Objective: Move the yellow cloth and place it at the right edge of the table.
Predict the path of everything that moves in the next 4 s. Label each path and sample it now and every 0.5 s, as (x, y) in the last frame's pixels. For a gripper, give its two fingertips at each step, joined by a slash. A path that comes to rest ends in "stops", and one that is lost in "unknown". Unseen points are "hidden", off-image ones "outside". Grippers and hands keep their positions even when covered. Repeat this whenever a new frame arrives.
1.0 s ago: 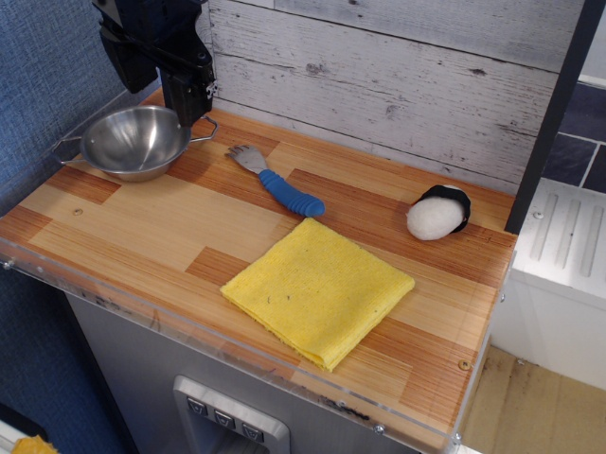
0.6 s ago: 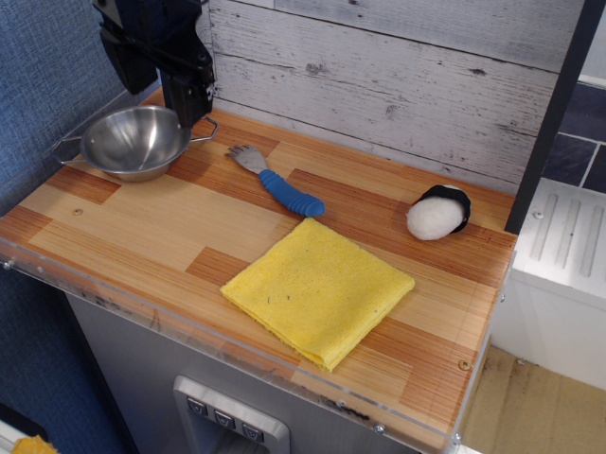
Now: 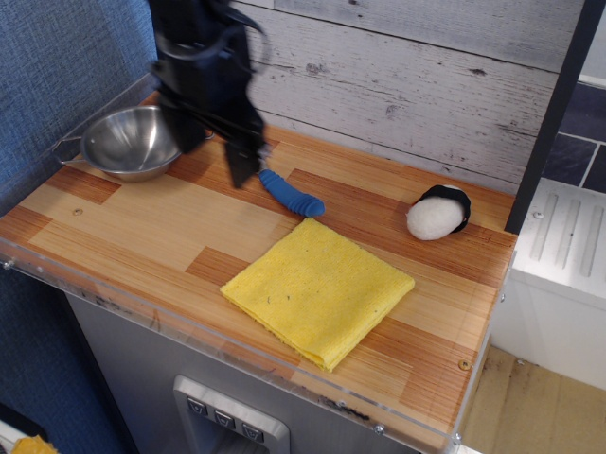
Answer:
yellow cloth: (318, 291) (318, 291) (315, 295) (302, 297) (258, 286) (216, 254) (168, 226) (120, 225) (112, 225)
steel bowl with handles: (135, 143) (135, 143) (135, 143) (135, 143) (135, 143) (135, 143) (135, 143) (123, 140) (120, 139)
black robot gripper: (190, 149)/(241, 184) (273, 201)/(321, 243) (307, 270)/(351, 319) (290, 281)/(335, 328) (246, 270)/(292, 312) (207, 243)/(250, 279) (160, 212)/(201, 245) (110, 206)/(150, 242) (98, 195)/(141, 229)

